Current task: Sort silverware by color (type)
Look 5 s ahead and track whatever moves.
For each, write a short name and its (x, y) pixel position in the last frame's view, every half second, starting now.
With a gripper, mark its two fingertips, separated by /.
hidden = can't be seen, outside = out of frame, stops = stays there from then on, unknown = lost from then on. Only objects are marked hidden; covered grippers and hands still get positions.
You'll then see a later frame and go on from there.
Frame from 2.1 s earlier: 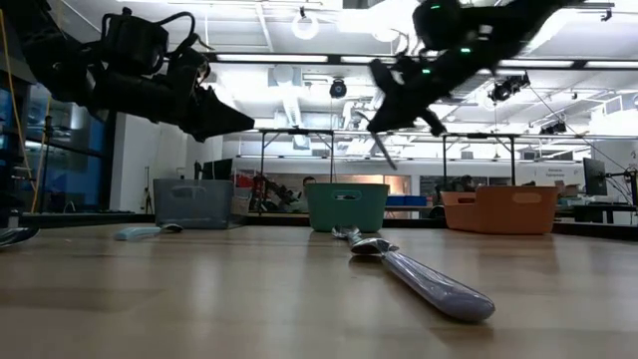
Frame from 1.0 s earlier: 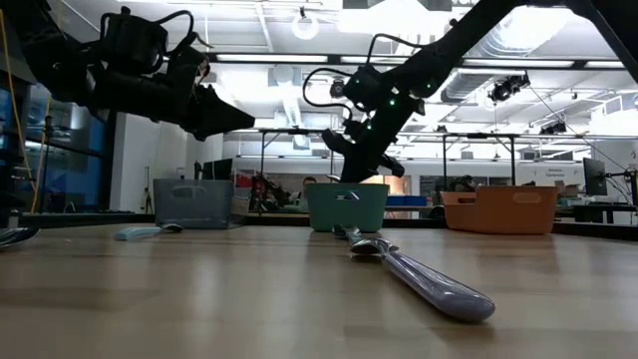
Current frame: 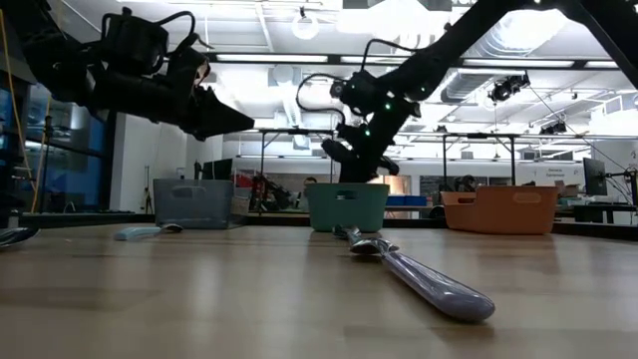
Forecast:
spoon with light blue handle: (147, 231) (147, 231) (147, 231) (147, 231) (147, 231) (147, 231) (147, 222) (211, 150) (245, 73) (246, 52) (250, 54)
robot's left gripper: (254, 125)/(254, 124) (253, 128)/(253, 126) (249, 152)/(249, 150) (200, 191)/(202, 190) (163, 213)/(173, 212) (158, 230)/(169, 228) (170, 229)/(170, 228) (244, 145)/(244, 145) (266, 47)/(266, 47) (264, 28)/(264, 28) (264, 28)/(264, 28)
robot's right gripper: (340, 192)/(344, 192) (318, 164)/(318, 164) (352, 115)/(352, 115) (382, 102)/(382, 102) (379, 100)/(379, 100) (376, 98)/(376, 98) (377, 99)/(377, 99) (369, 110)/(369, 110) (305, 70)/(308, 80) (243, 43)/(249, 59) (235, 51)/(236, 53)

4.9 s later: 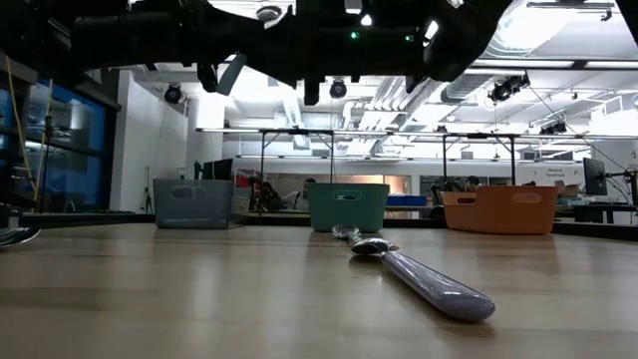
spoon with light blue handle: (246, 52) (267, 61) (313, 78) (433, 126) (466, 169) (481, 190) (480, 196) hidden hidden hidden hidden
robot's left gripper: (264, 27)/(264, 27) (265, 43)/(265, 39) (264, 84)/(265, 79) (254, 120)/(254, 117) (229, 131)/(228, 130) (225, 135)/(225, 135) (227, 138)/(227, 138) (229, 143)/(229, 143) (228, 146)/(228, 146) stops
robot's right gripper: (234, 46)/(237, 54) (239, 63)/(239, 64) (299, 86)/(299, 87) (452, 137)/(453, 137) (484, 182)/(484, 182) (494, 207)/(494, 207) (499, 202)/(502, 200) (464, 156)/(471, 157) (407, 155)/(411, 157) (375, 191)/(385, 195) (355, 211)/(367, 216)

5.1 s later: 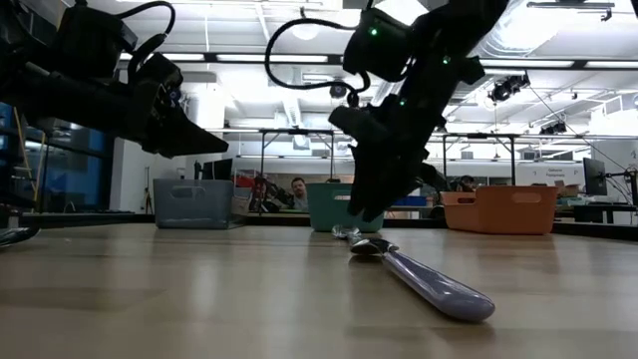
fork with grey handle: (352, 236) (355, 236) (366, 237) (370, 237) (387, 236) (323, 173) (278, 128) (284, 89) (283, 87) (276, 98) (249, 131)
robot's left gripper: (227, 148)/(227, 148) (226, 152)/(226, 152) (225, 156)/(225, 156) (225, 156)/(225, 155) (223, 160)/(223, 160) (223, 159)/(223, 159) (237, 136)/(236, 132) (274, 102)/(272, 97) (295, 91)/(295, 87) (289, 106)/(289, 106) (233, 134)/(233, 134)
robot's right gripper: (353, 214)/(364, 219) (344, 234)/(354, 236) (351, 214)/(360, 214) (353, 244)/(361, 243) (357, 242)/(358, 242) (295, 157)/(295, 157) (263, 106)/(263, 106) (275, 63)/(275, 64) (276, 60)/(276, 60) (280, 65)/(283, 67) (303, 85)/(305, 86)

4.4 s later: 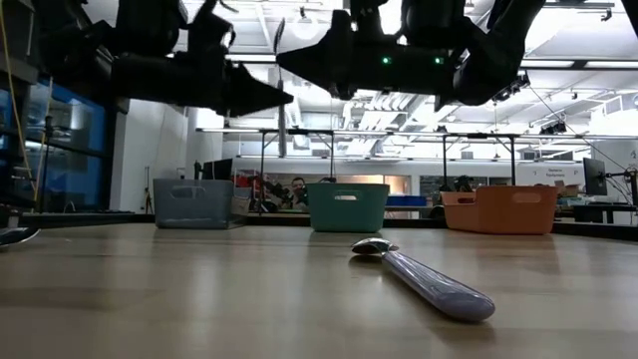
fork with grey handle: (281, 91) (255, 125) (228, 158) (207, 188) hidden hidden hidden hidden hidden hidden hidden
spoon with purple handle: (426, 280) (426, 280) (426, 280) (426, 280) (426, 280) (426, 280) (426, 280) (426, 280) (424, 276) (431, 257) (406, 195)
robot's left gripper: (293, 98)/(293, 97) (239, 136)/(240, 136) (212, 172)/(212, 172) (204, 202)/(204, 202) (207, 199)/(211, 200) (227, 176)/(229, 176) (228, 149)/(229, 149) stops
robot's right gripper: (278, 60)/(279, 61) (299, 82)/(303, 84) (309, 104)/(309, 104) (311, 109)/(311, 109) (315, 116)/(315, 116) (377, 129)/(377, 129) (393, 163)/(393, 163) (371, 191)/(389, 202) (374, 251)/(399, 260) (378, 260)/(382, 260) (357, 203)/(357, 203)

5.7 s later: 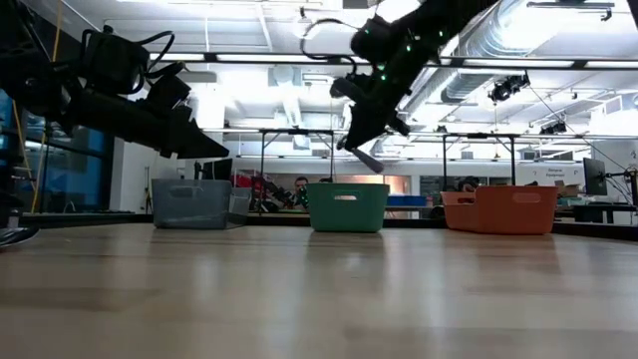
spoon with purple handle: (361, 157) (358, 181) hidden hidden hidden hidden hidden hidden hidden hidden hidden
utensil with light blue handle: hidden hidden hidden hidden hidden hidden hidden hidden hidden (580, 183) (535, 175)
robot's right gripper: (348, 149)/(348, 149) (349, 179)/(349, 179) (346, 199)/(346, 199) (346, 180)/(347, 181) (352, 152)/(352, 152) (470, 155)/(470, 155) outside outside outside outside (491, 165)/(491, 165)

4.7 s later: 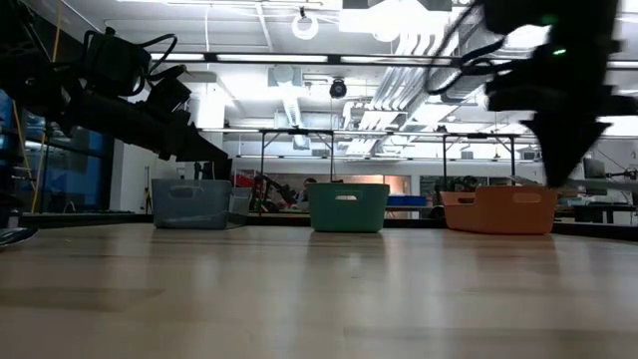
utensil with light blue handle: (580, 183) (505, 169) hidden hidden hidden hidden hidden hidden hidden hidden hidden
robot's left gripper: (226, 158)/(227, 158) (226, 158)/(227, 157) (224, 163)/(225, 163) (223, 166)/(224, 166) (224, 172)/(224, 172) (189, 152)/(189, 151) (123, 126)/(127, 120) (40, 180)/(35, 172) (32, 227)/(9, 222) (17, 247)/outside (6, 238)/(5, 237)
robot's right gripper: (559, 187)/(560, 187) (473, 160)/(473, 160) (486, 203)/(486, 203) (480, 218)/(482, 218) (441, 176)/(443, 175) (403, 134)/(403, 134) (396, 121)/(396, 121) stops

